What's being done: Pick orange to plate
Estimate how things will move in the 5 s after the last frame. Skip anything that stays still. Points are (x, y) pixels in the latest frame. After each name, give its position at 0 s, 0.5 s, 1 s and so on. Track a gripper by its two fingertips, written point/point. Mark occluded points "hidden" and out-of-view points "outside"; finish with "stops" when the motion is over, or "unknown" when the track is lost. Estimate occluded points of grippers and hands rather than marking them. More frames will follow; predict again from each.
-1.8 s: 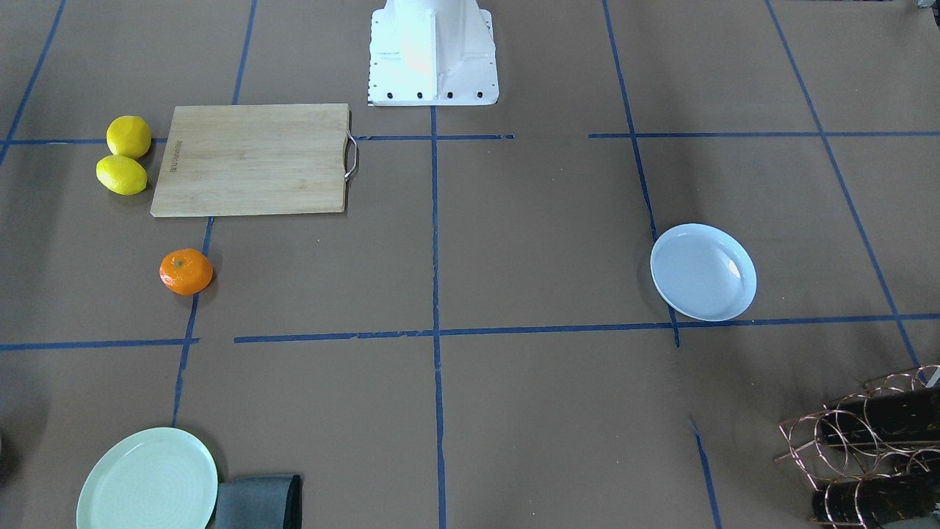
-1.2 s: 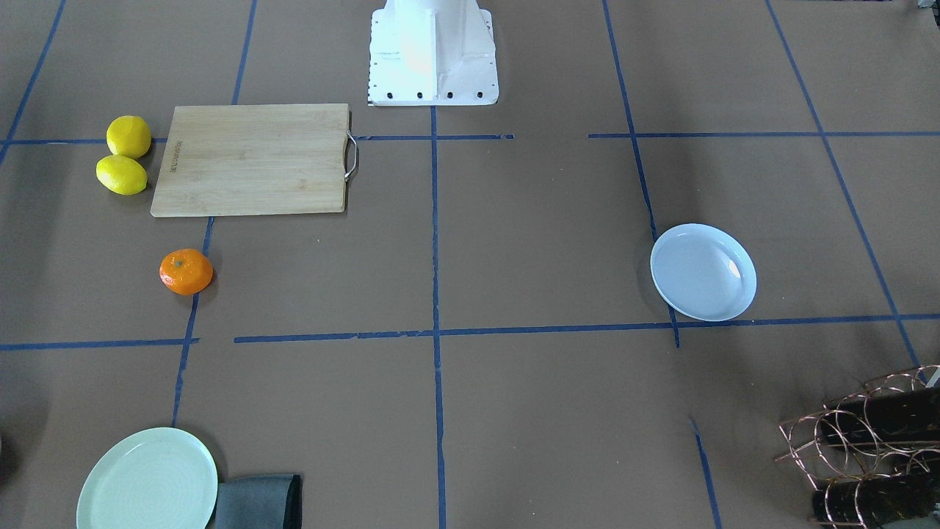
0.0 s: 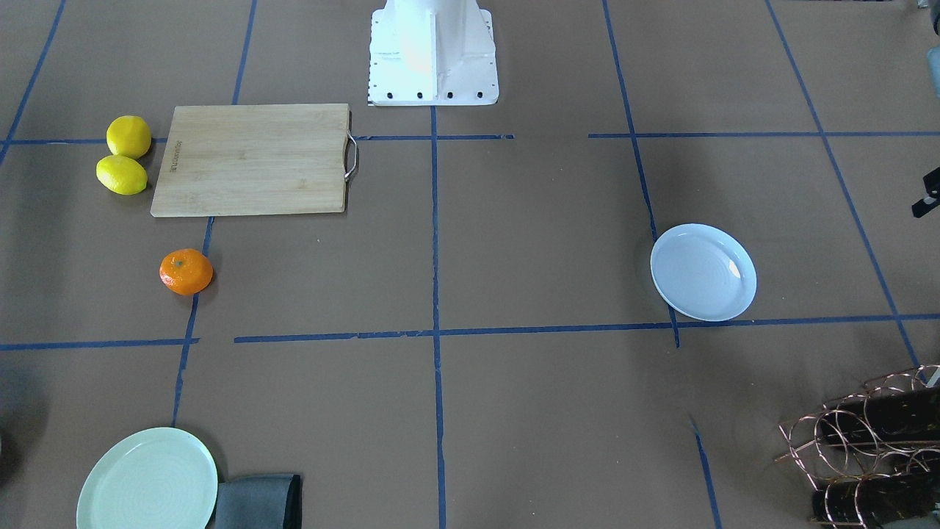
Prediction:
pale blue plate: (703, 272) (703, 272) (703, 272) (701, 269) (699, 267) (689, 267) (658, 276) (609, 282) (513, 274) (440, 268) (438, 269)
robot's left gripper: outside/(886, 220) (848, 255)/(799, 252) (797, 263)/(753, 264) (767, 263)/(728, 264) (751, 266)/(735, 266) (736, 255)/(735, 255) (744, 252)/(743, 252) (657, 265)/(655, 265) (518, 249)/(517, 249) (485, 246)/(483, 246) (495, 243)/(480, 248)

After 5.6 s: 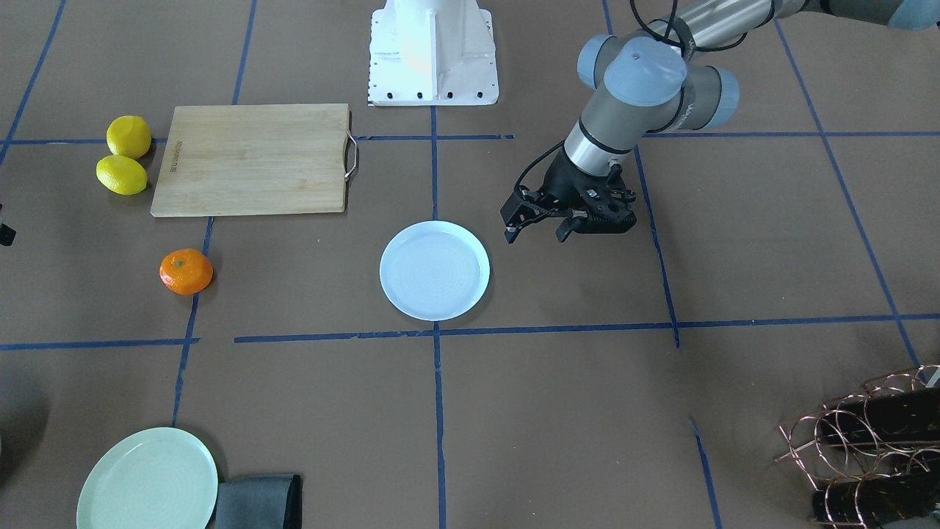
orange: (186, 272) (186, 272) (186, 272) (186, 272) (186, 272) (186, 272) (200, 277) (213, 282) (285, 270) (352, 255) (424, 262)
robot's left gripper: (552, 238)/(507, 239) (595, 240)/(547, 242) (626, 238)/(578, 241) (667, 242)/(619, 245) (679, 243)/(632, 247) (682, 242)/(635, 247) (683, 243)/(636, 248) (716, 247)/(665, 252) (818, 251)/(757, 252) (906, 236)/(841, 234) (929, 232)/(864, 228)
robot's right gripper: (25, 238)/outside (140, 256)/(83, 260) (196, 258)/(141, 262) (212, 258)/(158, 262) (224, 262)/(172, 266) (226, 265)/(174, 269) (221, 271)/(179, 274) (242, 276)/(200, 281) (319, 264)/(277, 270) (407, 248)/(366, 253) (449, 257)/(409, 260)

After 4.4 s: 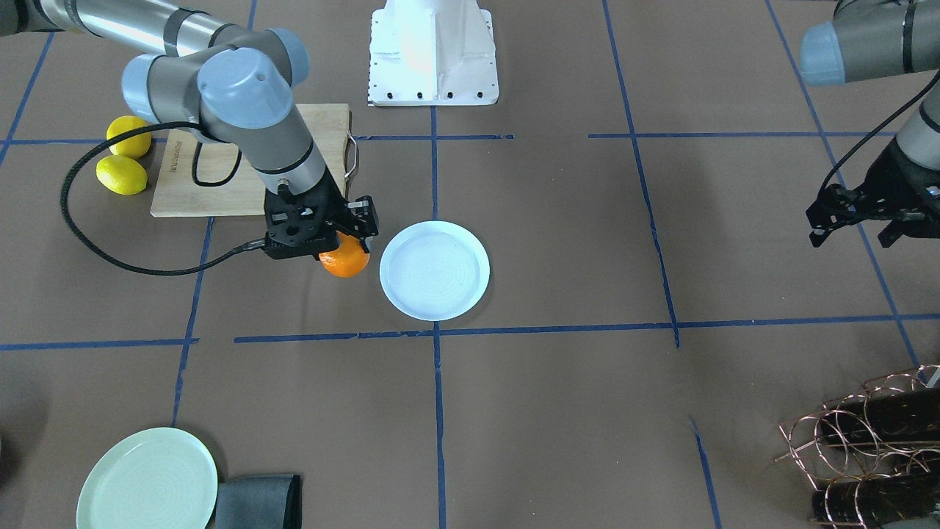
orange: (344, 254) (416, 262) (433, 265) stops
robot's left gripper: (900, 238)/(835, 235) (929, 231)/(863, 228) (930, 232)/(865, 229) (933, 233)/(869, 231) outside/(916, 217) outside outside outside stops
robot's right gripper: (398, 247)/(357, 253) (446, 256)/(407, 259) (464, 263)/(418, 267) (470, 254)/(417, 259) (367, 236)/(304, 244) (137, 240)/(62, 259) outside outside outside stops

